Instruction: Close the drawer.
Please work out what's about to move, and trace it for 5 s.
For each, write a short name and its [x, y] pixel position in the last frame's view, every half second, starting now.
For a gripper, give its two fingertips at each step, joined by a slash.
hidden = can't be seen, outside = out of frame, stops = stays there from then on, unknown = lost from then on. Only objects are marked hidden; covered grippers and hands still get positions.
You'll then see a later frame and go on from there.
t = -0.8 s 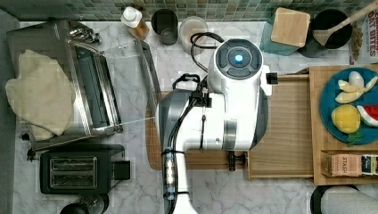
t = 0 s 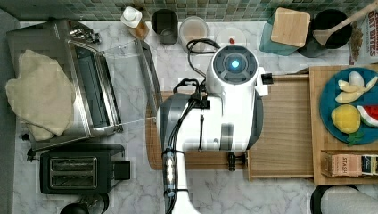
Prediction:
wooden drawer with black handle: [279, 126] [279, 126] [279, 126] [279, 126] [279, 126] [279, 126] [282, 126] [293, 126] [322, 125] [340, 124] [341, 124]
gripper: [222, 102]/[217, 98] [217, 110]/[212, 108] [215, 116]/[210, 115] [215, 114]/[210, 114] [216, 111]/[211, 111] [221, 121]/[216, 121] [230, 123]/[225, 123] [240, 124]/[235, 125] [269, 124]/[264, 124] [290, 123]/[286, 123] [291, 124]/[287, 124]

